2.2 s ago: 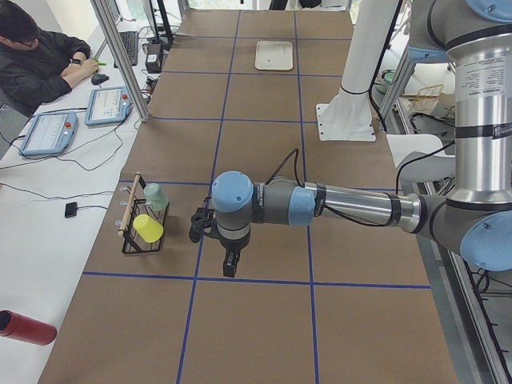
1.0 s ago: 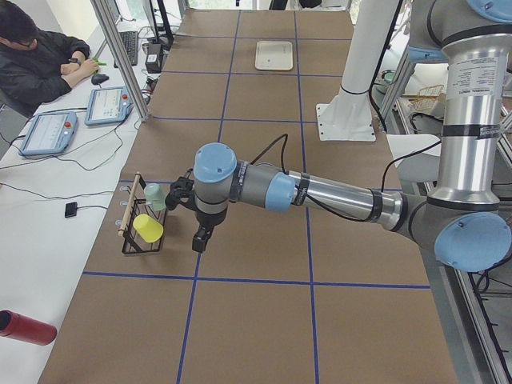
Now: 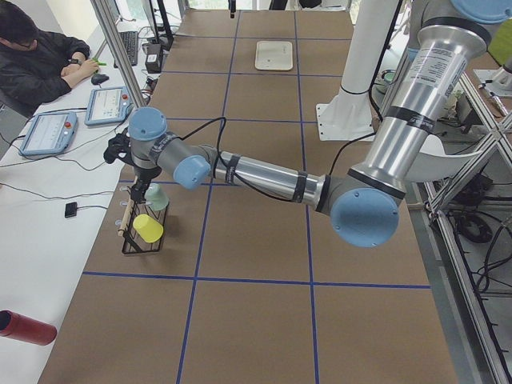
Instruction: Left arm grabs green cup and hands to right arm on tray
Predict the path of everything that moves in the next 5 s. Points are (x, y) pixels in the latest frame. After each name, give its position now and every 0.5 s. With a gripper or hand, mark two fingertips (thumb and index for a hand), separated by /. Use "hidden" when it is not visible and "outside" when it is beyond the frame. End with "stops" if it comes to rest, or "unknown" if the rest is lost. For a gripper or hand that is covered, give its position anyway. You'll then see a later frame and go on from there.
robot's left gripper: (143, 199)/(156, 176) (133, 186)/(142, 164) (134, 184)/(142, 166) (138, 187)/(147, 171) (138, 190)/(148, 173) (144, 194)/(154, 177) (147, 197)/(156, 180) stops

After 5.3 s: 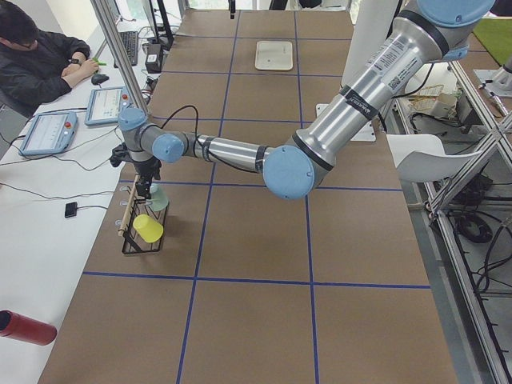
pale green cup: (156, 197) (156, 197) (156, 197) (157, 197) (157, 197) (157, 196) (157, 196) (156, 195) (154, 193) (149, 185) (149, 171)
robot's left gripper: (149, 198)/(158, 180) (150, 199)/(159, 182) (151, 199)/(160, 182) (151, 199)/(159, 184) (151, 199)/(159, 184) (150, 199)/(158, 184) (150, 199)/(158, 184) (150, 198)/(156, 186) (147, 194)/(154, 182) (143, 187)/(149, 174) (138, 169)/(144, 155)

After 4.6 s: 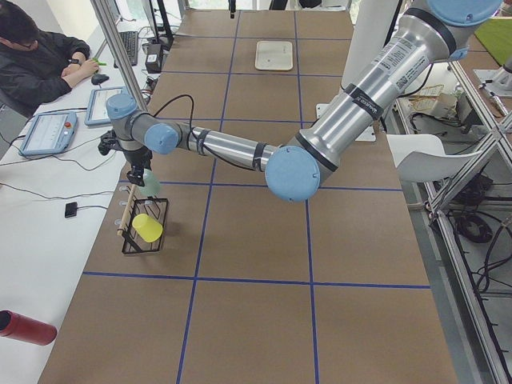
pale green cup: (148, 183) (150, 166) (151, 148) hidden hidden hidden hidden hidden hidden (259, 44) (263, 46)
robot's left gripper: (141, 182)/(148, 169) (136, 164)/(142, 151) (142, 152)/(147, 138) (156, 131)/(158, 117) (169, 123)/(168, 107) (192, 110)/(188, 93) (216, 95)/(211, 78) (243, 76)/(238, 59) (256, 59)/(250, 43) (260, 59)/(253, 44) (267, 63)/(260, 48)
robot's right gripper: (230, 15)/(228, 7) (230, 15)/(228, 7) (227, 15)/(226, 9) (221, 20)/(222, 16) (220, 23)/(223, 23) (223, 20)/(226, 24) (231, 13)/(234, 22) (242, 7)/(244, 22) (256, 5)/(257, 25) (265, 4)/(268, 27) (268, 14)/(272, 36)

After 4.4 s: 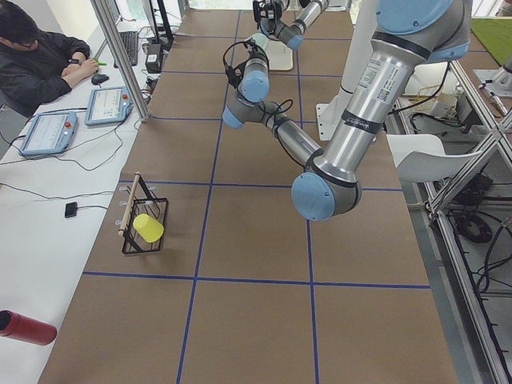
pale green cup: (258, 43) (262, 46) (266, 48) (270, 50) (272, 49) (273, 49) stops
human hand on the left: (94, 61)/(99, 66) (94, 61)/(99, 66) (94, 61)/(99, 66) (88, 59)/(92, 63) (65, 50)/(65, 51) (43, 41)/(39, 40) (26, 35)/(19, 31) stops
robot's left gripper: (260, 57)/(253, 42) (265, 62)/(258, 48) (269, 63)/(262, 49) (271, 63)/(264, 50) (272, 63)/(264, 49) (274, 62)/(267, 49) stops
robot's right gripper: (264, 3)/(266, 27) (268, 11)/(272, 34) (267, 18)/(272, 41) (264, 21)/(269, 44) (264, 24)/(269, 47) (264, 26)/(269, 47) (264, 25)/(269, 46) (265, 26)/(269, 46) (266, 30)/(269, 44) stops

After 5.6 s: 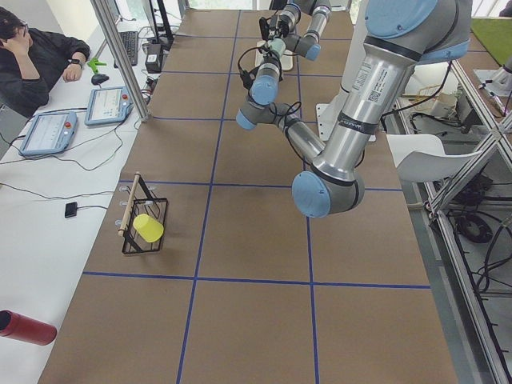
pale green cup: (276, 48) (275, 48) (268, 51) (251, 54) (238, 45) (231, 38) (238, 34) (245, 30) (250, 28) (254, 28) (259, 32)
robot's left gripper: (276, 61)/(269, 47) (275, 67)/(269, 45) (275, 68)/(269, 46) (270, 76)/(267, 54) (252, 97)/(252, 74) (229, 129)/(235, 106) (210, 175)/(220, 154) (208, 224)/(221, 203) (215, 259)/(229, 237) (221, 285)/(232, 258) (225, 288)/(231, 258)
robot's right gripper: (269, 38)/(269, 41) (269, 40)/(269, 41) (265, 42)/(265, 43) (243, 42)/(243, 43) (229, 39)/(230, 39) (225, 30)/(225, 30) (229, 25)/(229, 24) (239, 23)/(239, 23) (248, 23)/(248, 23) (251, 24)/(251, 24) (256, 28)/(256, 27)

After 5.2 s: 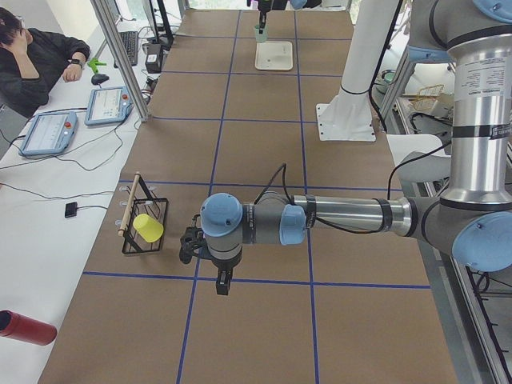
pale green cup: (261, 34) (267, 39) (274, 45) (275, 47) stops
robot's right gripper: (259, 32)/(259, 31) (266, 42)/(266, 41) (272, 43)/(272, 42) (274, 46)/(274, 46) (273, 49)/(273, 45) (270, 46)/(269, 36) (259, 30)/(257, 21) (251, 10)/(248, 1) (257, 0)/outside stops

